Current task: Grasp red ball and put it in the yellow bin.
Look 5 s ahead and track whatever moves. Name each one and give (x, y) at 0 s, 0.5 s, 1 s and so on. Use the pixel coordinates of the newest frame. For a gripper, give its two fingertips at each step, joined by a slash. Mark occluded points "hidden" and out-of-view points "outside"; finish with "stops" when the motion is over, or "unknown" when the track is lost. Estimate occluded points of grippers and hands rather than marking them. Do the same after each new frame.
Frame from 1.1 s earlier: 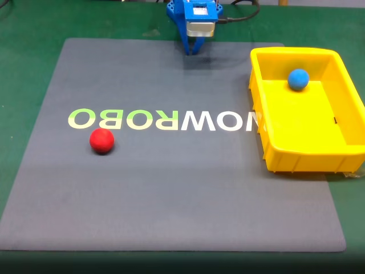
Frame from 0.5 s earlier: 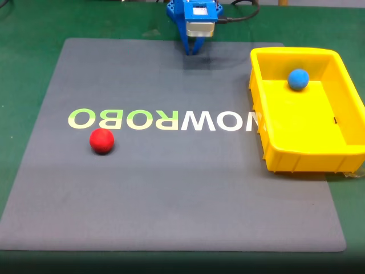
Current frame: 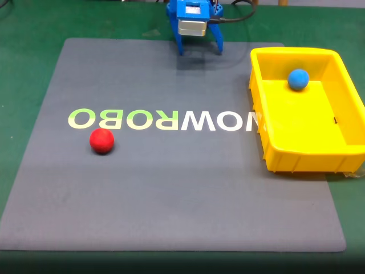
red ball: (102, 140) (102, 140) (102, 140) (102, 140) (102, 140) (102, 140) (99, 140) (88, 135) (102, 113) (206, 63) (325, 50)
blue gripper: (181, 54)/(221, 52) (140, 24)/(190, 34) (106, 61)/(157, 73) (80, 94)/(131, 107) (71, 114)/(123, 129) (74, 130)/(125, 143) (76, 140)/(122, 152) (77, 138)/(100, 148) (92, 117)/(112, 127) (194, 73)/(219, 75) (317, 64)/(337, 57)

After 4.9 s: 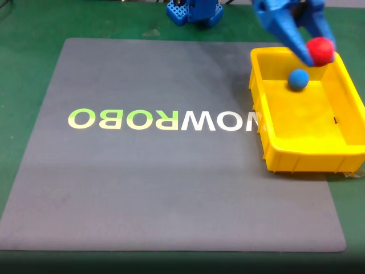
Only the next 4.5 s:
red ball: (320, 51) (345, 47) (320, 86) (286, 109) (286, 119) stops
blue gripper: (311, 65)/(332, 58) (337, 61)/(356, 50) (332, 60)/(364, 46) (320, 53)/(361, 37) outside (189, 47)/(195, 46) (190, 50)/(196, 50) (191, 54)/(197, 54) stops

